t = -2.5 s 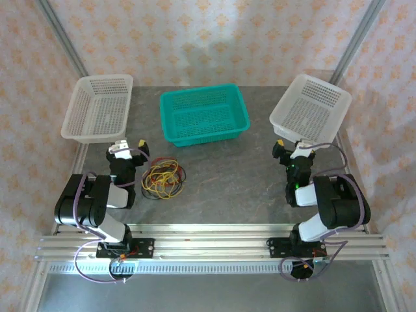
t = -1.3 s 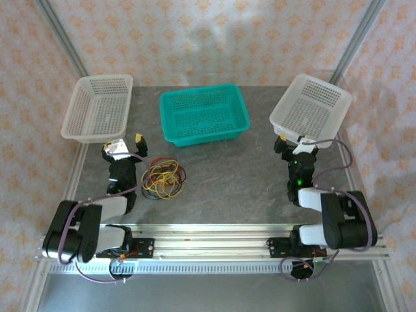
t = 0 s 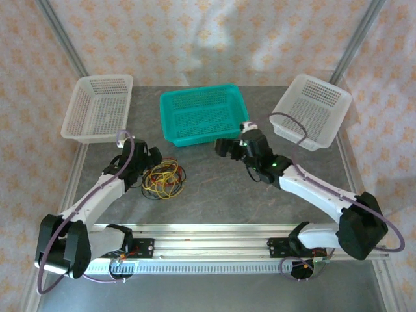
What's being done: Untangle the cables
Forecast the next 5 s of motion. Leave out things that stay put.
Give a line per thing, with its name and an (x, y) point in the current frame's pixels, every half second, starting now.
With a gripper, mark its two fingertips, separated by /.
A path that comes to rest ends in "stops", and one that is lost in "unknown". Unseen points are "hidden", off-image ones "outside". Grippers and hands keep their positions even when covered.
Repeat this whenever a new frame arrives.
yellow cable: (163, 179) (163, 179) (164, 179) (173, 179) (211, 178) (240, 177) stops
red cable: (163, 172) (163, 172) (163, 172) (172, 172) (208, 173) (236, 173) stops
black cable: (164, 183) (164, 183) (164, 183) (173, 182) (211, 182) (242, 181) stops
robot's left gripper: (133, 163)/(154, 154) (137, 173)/(157, 164) (141, 174)/(160, 165) (153, 175)/(172, 166) (198, 172)/(216, 167) (223, 175)/(240, 172) (187, 148)/(207, 145) (132, 111)/(155, 104) (118, 105)/(140, 95) (110, 106)/(132, 97) (112, 107)/(134, 98)
robot's right gripper: (220, 142)/(241, 143) (191, 144)/(211, 141) (185, 145)/(206, 141) (210, 135)/(232, 140) (239, 142)/(259, 153) (260, 147)/(279, 160) (254, 138)/(274, 146) (228, 127)/(245, 138) (213, 123)/(228, 138) (207, 127)/(219, 138) (210, 127)/(217, 133)

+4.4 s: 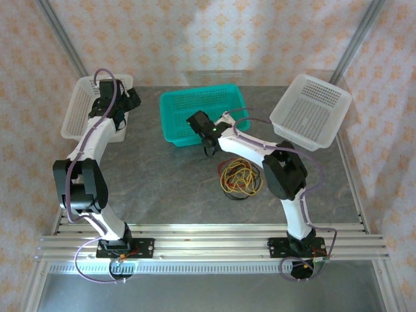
teal plastic basket: (204, 115) (203, 113) (203, 112) (204, 111) (205, 109) (206, 109) (206, 109) (207, 109) (210, 109) stops
white plastic basket: (99, 109) (99, 109) (99, 109) (99, 109) (99, 109) (99, 109) (102, 108) (114, 107) (134, 108) (150, 108) (150, 108)
robot's left gripper: (110, 106)/(131, 96) (112, 107)/(133, 98) (110, 106)/(132, 98) (109, 106)/(131, 99) (106, 107)/(128, 101) (109, 106)/(129, 99) (123, 108)/(141, 101) (143, 106)/(160, 101) (169, 104)/(184, 100) (179, 102)/(194, 100) (159, 99)/(180, 98)
robot's right gripper: (207, 126)/(219, 138) (209, 127)/(217, 134) (218, 123)/(224, 127) (228, 114)/(232, 116) (233, 101)/(240, 102) (230, 91)/(248, 93) (253, 106)/(272, 110) (263, 117)/(282, 122) (272, 117)/(290, 124) (287, 111)/(303, 123) (279, 97)/(293, 107)

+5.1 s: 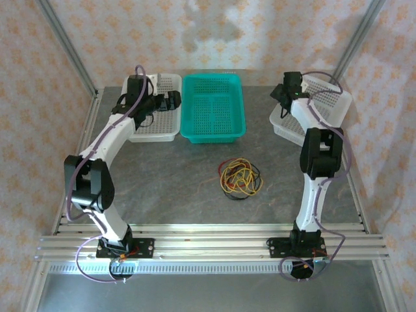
white plastic basket: (310, 112) (309, 112) (302, 111) (295, 111) (290, 111) (288, 110) (281, 108) (276, 106) stops
robot's left gripper: (157, 99)/(177, 97) (155, 107)/(176, 105) (156, 107)/(176, 104) (159, 110)/(179, 107) (163, 107)/(182, 104) (169, 103)/(187, 98) (178, 104)/(193, 101) (180, 103)/(194, 99) (175, 102)/(192, 97) (169, 101)/(190, 98) (180, 134)/(202, 135)
robot's right gripper: (278, 94)/(291, 104) (277, 97)/(285, 102) (276, 100)/(281, 102) (260, 108)/(266, 109) (250, 100)/(264, 105) (243, 94)/(259, 102) (238, 94)/(253, 102) (232, 92)/(247, 100) (236, 91)/(253, 98) (248, 94)/(267, 101) (238, 126)/(257, 130)

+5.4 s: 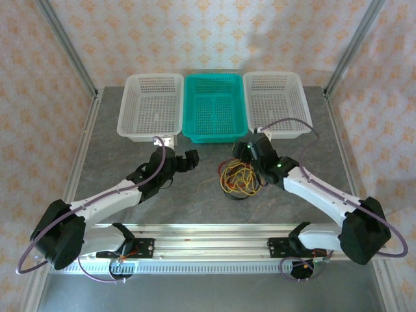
yellow cable: (240, 177) (240, 177) (240, 177) (240, 177) (240, 177) (240, 177) (240, 177) (238, 177) (230, 176) (217, 175) (204, 174)
red cable: (235, 173) (235, 173) (235, 173) (235, 173) (235, 173) (235, 173) (235, 173) (234, 173) (228, 172) (215, 170) (202, 168)
black cable: (242, 181) (242, 181) (242, 181) (242, 181) (242, 181) (242, 181) (242, 181) (239, 182) (231, 181) (215, 180) (200, 179)
robot's left gripper: (174, 153)/(195, 151) (174, 159)/(194, 154) (175, 157)/(195, 152) (177, 156)/(197, 153) (197, 165)/(217, 166) (208, 170)/(227, 173) (209, 168)/(227, 171) (200, 164)/(219, 163) (188, 163)/(207, 161) (181, 162)/(199, 158) (178, 163)/(193, 158)
robot's right gripper: (239, 146)/(255, 151) (232, 150)/(246, 154) (224, 139)/(238, 144) (224, 138)/(238, 143) (245, 154)/(265, 163) (257, 167)/(275, 180) (253, 168)/(269, 182) (244, 168)/(260, 180) (219, 169)/(236, 177) (213, 164)/(231, 169) (209, 161)/(216, 163)

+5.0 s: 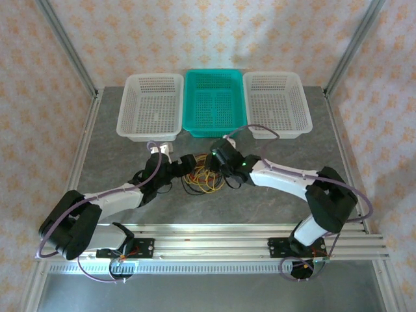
yellow cable: (204, 174) (203, 174) (203, 174) (204, 169) (206, 166) (208, 166) (210, 166) (214, 163) (214, 164) (214, 169) (213, 173)
red cable: (202, 168) (202, 168) (202, 168) (204, 169) (206, 170) (209, 170) (211, 170) stops
black cable: (200, 179) (200, 179) (200, 179) (201, 178) (203, 178) (207, 178) (210, 178) (216, 180) stops
robot's left gripper: (178, 162)/(194, 158) (178, 164)/(193, 159) (179, 165)/(194, 161) (178, 163)/(195, 159) (180, 164)/(198, 161) (178, 166)/(197, 162) (176, 166)/(196, 163) (176, 167)/(195, 163) (174, 169)/(193, 166) (175, 157)/(194, 156) (190, 147)/(205, 150)
robot's right gripper: (209, 161)/(216, 163) (211, 168)/(215, 169) (209, 168)/(211, 169) (208, 159)/(208, 159) (207, 158)/(207, 158) (208, 151)/(208, 151) (221, 145)/(221, 145) (232, 139)/(232, 139) (237, 138)/(237, 138) (234, 142)/(234, 142) (229, 143)/(229, 143)

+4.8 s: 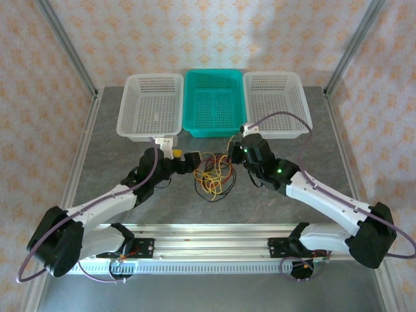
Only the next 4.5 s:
yellow cable: (214, 172) (211, 173) (206, 175) (205, 174) (206, 173) (206, 172) (206, 168) (204, 162) (202, 161) (201, 161)
red cable: (214, 170) (214, 170) (214, 170) (214, 171) (214, 171) (214, 170) (213, 168) (209, 170) (206, 171) (205, 171)
black cable: (216, 177) (216, 177) (215, 177) (215, 177) (215, 177) (215, 176) (213, 174) (210, 173) (208, 172) (206, 172)
robot's left gripper: (182, 151)/(199, 153) (191, 143)/(205, 147) (199, 144)/(209, 148) (208, 153)/(216, 157) (214, 158)/(220, 160) (219, 156)/(219, 156) (216, 149)/(216, 149) (213, 137)/(213, 137) stops
robot's right gripper: (232, 143)/(232, 143) (223, 140)/(223, 140) (225, 141)/(225, 141) (231, 142)/(231, 142) (231, 141)/(231, 141) (232, 141)/(232, 141) (242, 139)/(254, 138) (225, 159)/(238, 157) (203, 164)/(219, 159) (197, 155)/(212, 154)

